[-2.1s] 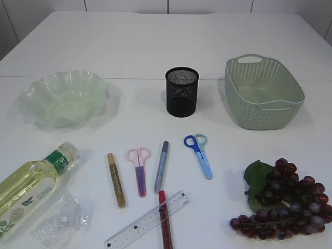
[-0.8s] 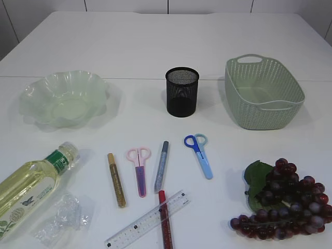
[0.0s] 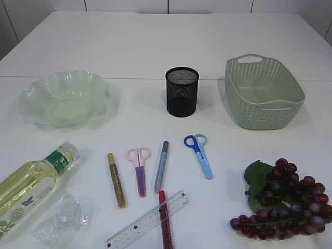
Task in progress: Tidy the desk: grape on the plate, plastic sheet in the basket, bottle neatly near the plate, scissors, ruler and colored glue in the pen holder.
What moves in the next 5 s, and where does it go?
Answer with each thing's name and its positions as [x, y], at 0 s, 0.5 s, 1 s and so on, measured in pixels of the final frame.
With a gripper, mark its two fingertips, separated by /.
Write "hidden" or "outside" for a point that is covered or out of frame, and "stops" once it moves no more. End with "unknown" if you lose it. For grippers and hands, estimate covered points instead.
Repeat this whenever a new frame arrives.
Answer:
bunch of dark red grapes: [285, 203] [285, 203] [285, 203] [285, 203] [285, 203] [285, 203] [285, 204] [284, 204] [283, 203] [277, 197] [283, 169]
robot's right gripper: outside outside outside [294, 173]/[313, 157] [286, 185]/[304, 165] [286, 180]/[302, 159] [283, 192]/[297, 171] [279, 201]/[292, 182] [281, 191]/[286, 185] [276, 189]/[280, 186] [288, 152]/[292, 149]

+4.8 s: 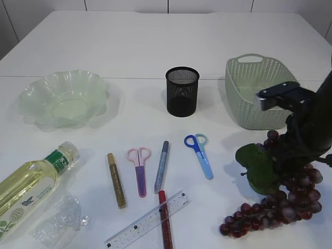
bunch of dark red grapes: [275, 186] [293, 143] [264, 94] [230, 73] [221, 58] [224, 55] [225, 54] [225, 52] [223, 52] [221, 51] [222, 64]
robot's left gripper: outside outside outside [25, 133]/[33, 138] [94, 77]/[98, 96] [137, 36]/[151, 70] [165, 41]/[180, 65] [170, 43]/[186, 67] [202, 69]/[230, 98] [236, 66]/[266, 90] [253, 79]/[273, 95]
robot's right gripper: [281, 168]/[285, 165] [294, 127]/[299, 125] [258, 67]/[262, 67] [226, 8]/[229, 13] outside outside outside outside outside stops

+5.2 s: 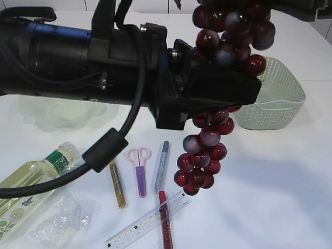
bunch of dark red grapes: [222, 73] [214, 66] [206, 58] [171, 49] [105, 38] [60, 35] [51, 46] [58, 56] [56, 70] [69, 86] [70, 87]
robot's left gripper: [258, 83]/[268, 91] [260, 81]/[268, 87] [260, 67]/[268, 73] [198, 30]/[203, 36] [129, 18]/[133, 23] [50, 2]/[58, 5] [65, 30]/[73, 32] [65, 49]/[72, 51] [59, 54]/[77, 59] [56, 48]/[76, 51] [66, 33]/[86, 30]
robot's right gripper: outside outside outside [244, 30]/[270, 38] [322, 133]/outside outside outside outside outside outside outside

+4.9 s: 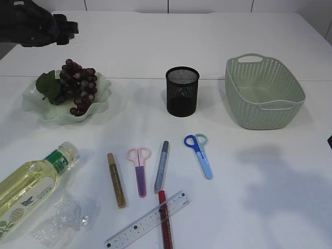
robot's left gripper: [60, 33]/[80, 31] [95, 48]/[109, 36] [128, 92]/[141, 82] [91, 113]/[106, 110] [30, 114]/[51, 115] outside/[16, 177] [36, 184]/[55, 193] [49, 210]/[68, 219] [50, 217]/[72, 229] [59, 206]/[82, 218] [66, 209]/[90, 219]
robot's right gripper: outside outside outside outside [315, 147]/outside [310, 145]/outside stops

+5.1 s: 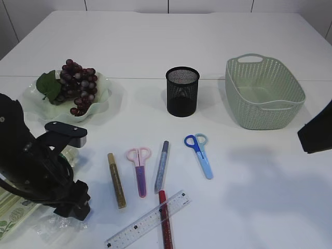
crumpled clear plastic sheet: [62, 222] [57, 226] [57, 223] [58, 215] [76, 170] [120, 98] [146, 55] [150, 44] [148, 42] stops
robot's left gripper: [66, 210]/[90, 220] [64, 221]/[84, 230] [68, 227]/[76, 231] [69, 219]/[74, 222] [82, 170]/[87, 171] [137, 97]/[141, 95] [157, 34]/[160, 29] [158, 31]/[161, 26] stops
robot's right gripper: [308, 144]/outside [305, 139]/outside [305, 137]/outside [305, 137]/outside [304, 135]/outside [300, 128]/outside [268, 79]/[297, 88] [208, 74]/[235, 83] [152, 64]/[180, 79] [135, 55]/[162, 69] [131, 56]/[155, 68]

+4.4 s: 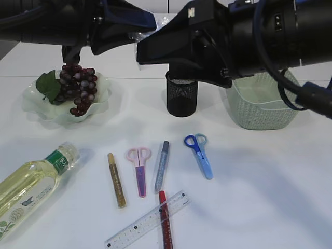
crumpled clear plastic sheet: [148, 42] [149, 41] [149, 40] [149, 39] [149, 39] [148, 39] [147, 38] [146, 36] [150, 34] [215, 17] [232, 40]
robot's left gripper: [157, 30]/[160, 24] [157, 29]/[160, 24] [157, 28]/[161, 23] [158, 28]/[161, 23] [158, 29]/[162, 24] [151, 46]/[171, 16] [139, 42]/[159, 11] [113, 31]/outside [87, 57]/[104, 43] [58, 111]/[76, 109] [51, 123]/[69, 121]
robot's right gripper: [138, 56]/[165, 71] [131, 57]/[157, 70] [133, 49]/[149, 59] [135, 54]/[142, 58] [138, 55]/[138, 56] [137, 56]/[138, 56] [136, 56]/[137, 56] [136, 56]/[137, 56] [139, 55]/[139, 55] [209, 32]/[210, 33] [257, 51]/[257, 51]

